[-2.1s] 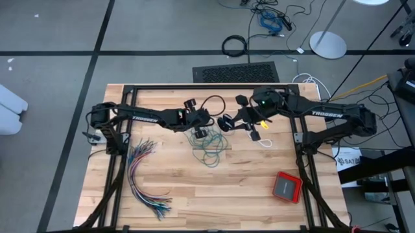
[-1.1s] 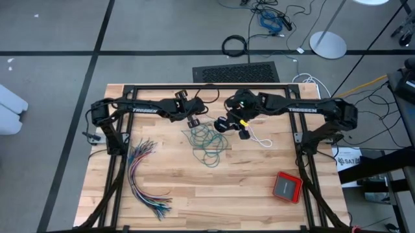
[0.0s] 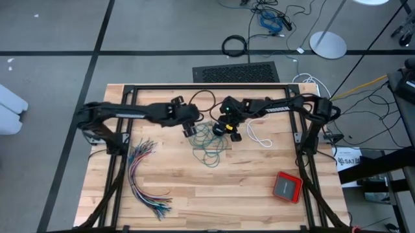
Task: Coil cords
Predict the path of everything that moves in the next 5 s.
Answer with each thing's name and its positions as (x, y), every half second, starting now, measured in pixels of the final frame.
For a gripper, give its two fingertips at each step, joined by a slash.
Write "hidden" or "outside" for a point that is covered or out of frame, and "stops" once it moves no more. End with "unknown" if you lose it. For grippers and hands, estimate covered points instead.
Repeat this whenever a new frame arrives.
black spool with white label: (219, 129) (216, 132) (210, 133) (200, 131) (198, 126) stops
green cord: (207, 143) (207, 143) (206, 142) (205, 141) (204, 140) (204, 140) (203, 140) (201, 140) stops
robot's left gripper: (190, 111)/(193, 119) (197, 138)/(200, 148) (199, 157)/(203, 166) (198, 157)/(202, 165) (196, 158)/(201, 166) (196, 158)/(202, 166) (196, 157)/(201, 165) (196, 156)/(201, 164) (195, 155)/(201, 163) (196, 154)/(202, 161) (204, 148)/(208, 155)
robot's right gripper: (221, 133)/(220, 131) (220, 137)/(219, 134) (210, 136)/(209, 132) (203, 135)/(201, 132) (200, 129)/(199, 125) (212, 132)/(209, 126) (234, 154)/(230, 149) (216, 150)/(212, 145) (212, 145)/(209, 140) (222, 145)/(219, 139) (242, 154)/(239, 148)

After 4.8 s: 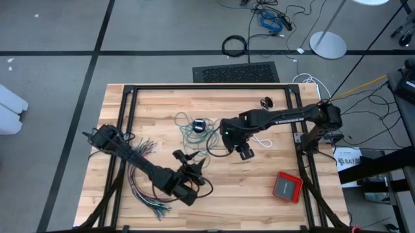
black spool: (267, 104) (267, 104) (267, 104) (267, 104) hidden hidden hidden hidden (252, 126) (253, 143) (250, 156)
white cord: (253, 131) (253, 131) (253, 131) (253, 131) (253, 131) (253, 131) (253, 131) (251, 133) (251, 137) (249, 138) (247, 138)
robot's left gripper: (200, 151)/(205, 158) (220, 145)/(223, 153) (232, 124)/(234, 133) (235, 128)/(236, 138) (235, 133)/(236, 142) (235, 133)/(236, 142) (234, 134)/(235, 143) (232, 127)/(234, 136) (236, 126)/(237, 135) (237, 139)/(233, 147) (239, 145)/(234, 153)
robot's right gripper: (235, 149)/(233, 143) (256, 158)/(255, 152) (264, 144)/(266, 138) (266, 121)/(271, 116) (259, 108)/(263, 104) (260, 103)/(264, 100) (258, 104)/(261, 102) (252, 109)/(252, 109) (250, 127)/(250, 127) (258, 151)/(258, 151) (253, 160)/(253, 160)

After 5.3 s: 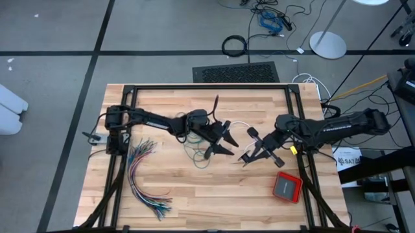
black spool: (246, 159) (243, 161) (243, 161) (241, 161) (241, 162) (241, 162) (240, 163) (240, 164) (237, 168) (236, 164) (235, 163)
robot's left gripper: (238, 147)/(233, 155) (238, 154)/(232, 161) (237, 157)/(231, 165) (239, 160)/(233, 168) (242, 164)/(236, 171) (239, 166)/(233, 171) (238, 167)/(234, 171) (238, 167)/(234, 170) (234, 170)/(230, 173) (233, 167)/(229, 169) (231, 165)/(228, 168)
robot's right gripper: (248, 162)/(248, 162) (246, 162)/(246, 162) (245, 163)/(245, 163) (244, 163)/(244, 163) (244, 163)/(244, 163) (244, 164)/(244, 164) (244, 164)/(244, 164) (243, 163)/(243, 163) (248, 158)/(245, 154) (251, 161)/(249, 157) (251, 158)/(250, 154)

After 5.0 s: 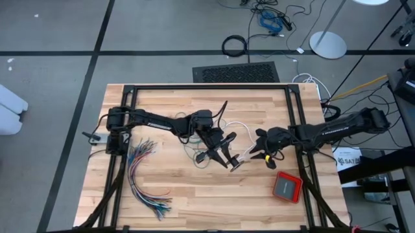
black spool: (235, 163) (236, 162) (237, 161) (237, 156) (236, 147) (234, 136) (235, 129) (242, 126) (244, 136) (237, 149) (231, 143)
robot's left gripper: (231, 165)/(228, 168) (233, 163)/(229, 166) (234, 162)/(230, 165) (235, 160)/(231, 163) (233, 151)/(231, 155) (232, 137)/(232, 141) (232, 132)/(232, 136) (242, 130)/(242, 135) (245, 137)/(244, 141) (234, 153)/(232, 156) (227, 150)/(226, 154)
robot's right gripper: (251, 158)/(250, 154) (248, 155)/(247, 151) (243, 155)/(242, 151) (243, 152)/(243, 151) (244, 145)/(244, 145) (244, 149)/(244, 149) (247, 158)/(247, 158) (246, 160)/(246, 160) (242, 150)/(242, 150) (242, 141)/(242, 141) (238, 134)/(238, 134)

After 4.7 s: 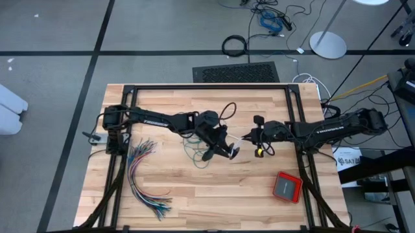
black spool: (233, 151) (230, 138) (234, 131) (229, 140) (217, 160) stops
robot's left gripper: (230, 154)/(228, 158) (228, 139)/(228, 143) (237, 126)/(237, 130) (240, 121)/(240, 124) (233, 131)/(233, 133) (222, 150)/(221, 154) (217, 149)/(216, 153) (216, 155)/(216, 159) (217, 151)/(217, 159) (217, 149)/(217, 158) (220, 149)/(220, 155)
robot's right gripper: (242, 138)/(242, 138) (238, 135)/(238, 135) (238, 139)/(238, 139) (239, 141)/(239, 140) (242, 145)/(242, 143) (238, 160)/(237, 156) (235, 166)/(234, 162) stops

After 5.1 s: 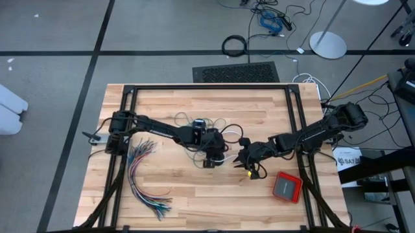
robot's left gripper: (220, 150)/(219, 154) (221, 149)/(220, 157) (219, 151)/(218, 159) (222, 151)/(221, 159) (221, 149)/(221, 153) (224, 148)/(222, 156) (223, 150)/(223, 154) (224, 150)/(223, 154) (225, 146)/(224, 150) (225, 146)/(225, 146) (223, 132)/(222, 135)
robot's right gripper: (234, 167)/(233, 163) (234, 167)/(233, 163) (234, 167)/(233, 163) (234, 166)/(233, 163) (234, 167)/(233, 163) (234, 167)/(233, 163) (234, 167)/(233, 163) (236, 165)/(235, 161) (240, 157)/(240, 153) (240, 155)/(240, 152) (238, 148)/(238, 147)

